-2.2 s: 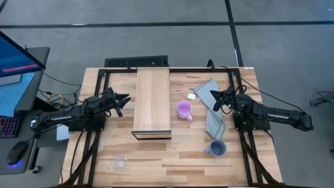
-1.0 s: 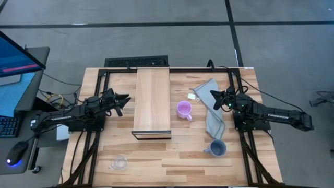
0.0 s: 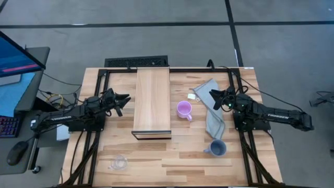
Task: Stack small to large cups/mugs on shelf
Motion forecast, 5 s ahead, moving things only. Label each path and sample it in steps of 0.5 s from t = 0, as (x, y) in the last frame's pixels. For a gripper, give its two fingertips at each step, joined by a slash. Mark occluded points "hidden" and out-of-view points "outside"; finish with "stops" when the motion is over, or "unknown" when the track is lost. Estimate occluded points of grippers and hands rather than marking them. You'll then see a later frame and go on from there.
robot's left gripper: (130, 95)/(131, 98) (125, 89)/(125, 93) (131, 94)/(131, 98) (135, 104)/(135, 108) (125, 108)/(126, 111) stops
robot's right gripper: (209, 92)/(211, 90) (209, 92)/(212, 89) (209, 92)/(212, 89) (207, 99)/(208, 96) (207, 106)/(207, 104) (206, 113)/(206, 110) (213, 126)/(213, 124) (214, 135)/(216, 130) (217, 143)/(217, 137) stops

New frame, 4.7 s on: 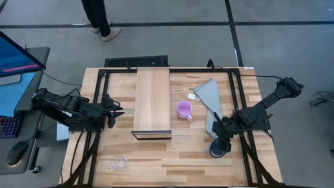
blue mug: (217, 148) (214, 148) (213, 145) (211, 139) (209, 123) (204, 108) (191, 101) (179, 94) (171, 93) (169, 100) (171, 109)
robot's right gripper: (218, 143)/(219, 138) (217, 142)/(218, 138) (217, 141)/(217, 140) (214, 134)/(214, 133) (210, 119)/(211, 118) (205, 100)/(205, 99) (183, 79)/(183, 78) (174, 83)/(174, 82) (174, 85)/(175, 84) (170, 94)/(170, 94) (175, 103)/(175, 102)

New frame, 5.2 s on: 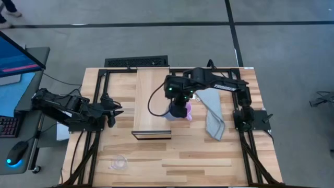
blue mug: (172, 113) (173, 113) (173, 116) (176, 130) (176, 141) (169, 159) (161, 163) (158, 172) (167, 178) hidden hidden
wooden shelf with black frame: (152, 103) (152, 103) (152, 103) (152, 103) (152, 103) (152, 103) (153, 106) (154, 110) stops
robot's left gripper: (123, 108)/(124, 111) (123, 108)/(124, 111) (123, 108)/(124, 111) (123, 108)/(124, 111) (128, 107)/(129, 111) (128, 107)/(129, 111) (128, 111)/(128, 115) (128, 112)/(128, 117) stops
robot's right gripper: (175, 105)/(175, 104) (175, 104)/(175, 103) (175, 109)/(176, 108) (179, 120)/(179, 119) (178, 133)/(178, 131) (171, 150)/(171, 149) (162, 156)/(163, 155) (164, 165)/(165, 164) (173, 170)/(173, 168) (180, 169)/(181, 168) (176, 166)/(177, 165)

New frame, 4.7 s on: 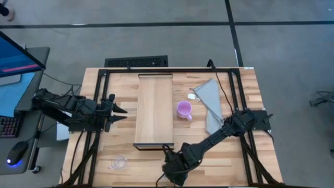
blue mug: hidden hidden hidden (166, 153) (167, 153) (167, 162) stops
wooden shelf with black frame: (154, 112) (153, 108) (152, 105) (151, 101) stops
robot's right gripper: (180, 167)/(181, 166) (175, 165)/(175, 164) (170, 157)/(171, 156) (169, 147)/(169, 146) (170, 148)/(170, 147) (169, 155)/(169, 154) (171, 155)/(171, 154) (171, 154)/(171, 153) (167, 158)/(171, 152) (167, 158)/(171, 150) (164, 145)/(168, 136)

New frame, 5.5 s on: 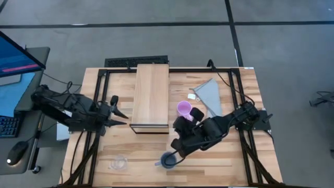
robot's left gripper: (129, 119)/(127, 124) (134, 118)/(133, 121) (145, 121)/(145, 124) (148, 122)/(148, 125) (148, 119)/(148, 127) (151, 125)/(150, 134) (157, 131)/(156, 139) (162, 144)/(162, 152) (167, 149)/(167, 157) stops
robot's right gripper: (178, 127)/(178, 126) (190, 119)/(190, 118) (199, 117)/(199, 117) (205, 113)/(205, 113) (205, 110)/(205, 109) (205, 110)/(205, 109) (205, 110)/(205, 109) (205, 112)/(205, 112) stops

